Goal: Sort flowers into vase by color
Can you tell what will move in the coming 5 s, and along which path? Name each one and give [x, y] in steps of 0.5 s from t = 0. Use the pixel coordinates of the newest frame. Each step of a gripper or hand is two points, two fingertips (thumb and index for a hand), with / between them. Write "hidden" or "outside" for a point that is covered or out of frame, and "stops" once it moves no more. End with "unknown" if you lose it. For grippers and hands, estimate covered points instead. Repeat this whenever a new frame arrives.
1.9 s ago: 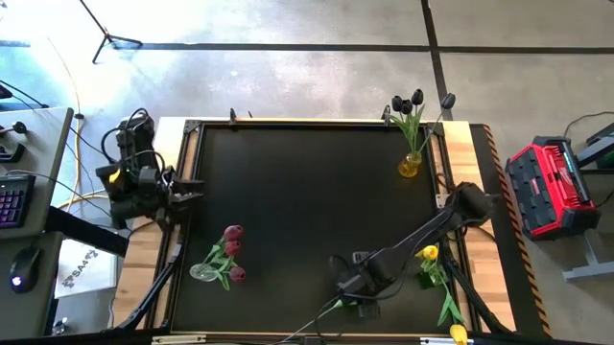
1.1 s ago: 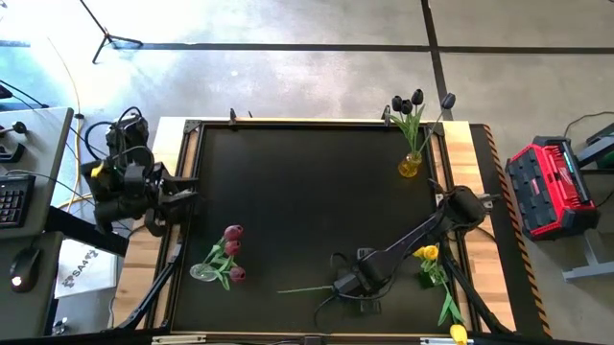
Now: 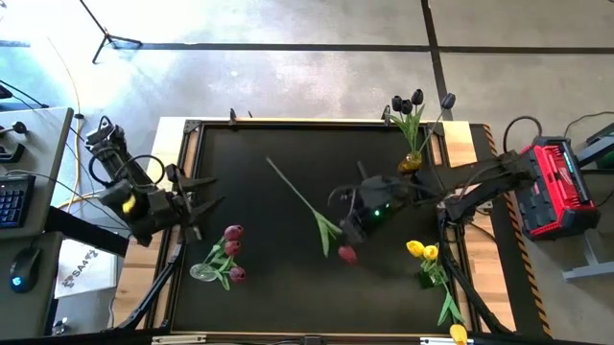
red tulip with green stem: [318, 218] [307, 221] [301, 207] [301, 207] [301, 209] [299, 210] [301, 207] [300, 196] [270, 180] [228, 195] [205, 220]
left gripper: [224, 197]/[218, 178] [244, 209]/[252, 189] [281, 216]/[286, 195] [292, 210]/[294, 197] [296, 207]/[297, 201] [294, 208]/[295, 205] [296, 208]/[296, 205] [295, 200]/[295, 197] [266, 188]/[266, 184] [228, 205]/[228, 201] [206, 226]/[207, 223]
right gripper: [337, 241]/[340, 239] [327, 241]/[330, 238] [320, 227]/[323, 224] [320, 226]/[323, 223] [317, 227]/[323, 221] [316, 219]/[319, 205] [329, 199]/[332, 182] [346, 181]/[351, 165] [352, 181]/[359, 167] [347, 178]/[354, 165] [345, 171]/[353, 160]

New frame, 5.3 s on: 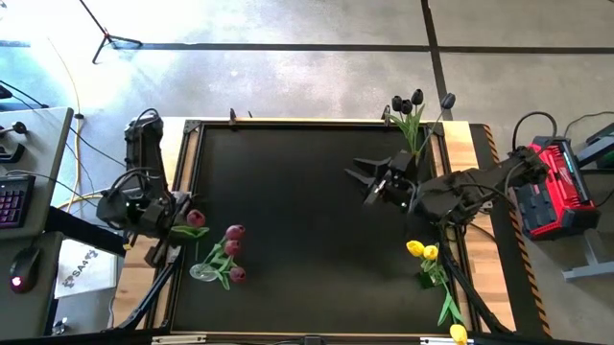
red tulip with green stem: [195, 233] [187, 241] [183, 254] [192, 265] [203, 268] [213, 271] [218, 274] stops
left gripper: [196, 239]/[198, 236] [186, 248]/[189, 245] [180, 259]/[183, 256] [188, 265]/[191, 262] [201, 265]/[202, 262] [204, 267]/[209, 258] [199, 249]/[204, 235] [196, 223]/[199, 213] [205, 208]/[206, 204] [232, 196]/[232, 193] [246, 182]/[246, 179]
right gripper: [344, 170]/[353, 159] [345, 163]/[354, 154] [345, 159]/[354, 152] [344, 161]/[353, 154] [342, 164]/[350, 156] [339, 167]/[348, 159] [338, 173]/[345, 164] [345, 185]/[348, 179] [357, 188]/[357, 185] [382, 173]/[382, 170] [391, 173]/[391, 171]

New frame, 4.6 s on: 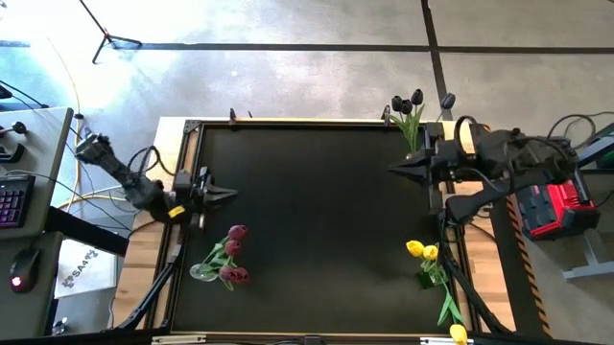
left gripper: [238, 194]/[238, 191] [248, 179]/[248, 176] [247, 178]/[247, 175] [250, 189]/[250, 186] [250, 189]/[250, 186] [250, 189]/[250, 186] [251, 190]/[251, 187] [248, 188]/[248, 185] [242, 186]/[242, 184] stops
right gripper: [388, 170]/[388, 167] [391, 174]/[391, 172] [400, 176]/[400, 173] [397, 181]/[397, 178] [394, 188]/[394, 185] [390, 194]/[390, 191] [390, 192]/[390, 189] [387, 188]/[387, 185] [388, 189]/[388, 186] stops

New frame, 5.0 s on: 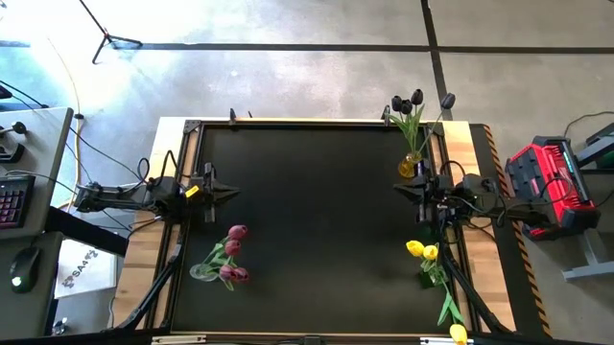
human hand: outside outside outside outside outside outside outside outside outside [0, 281]/[13, 267] [1, 272]/[18, 253]

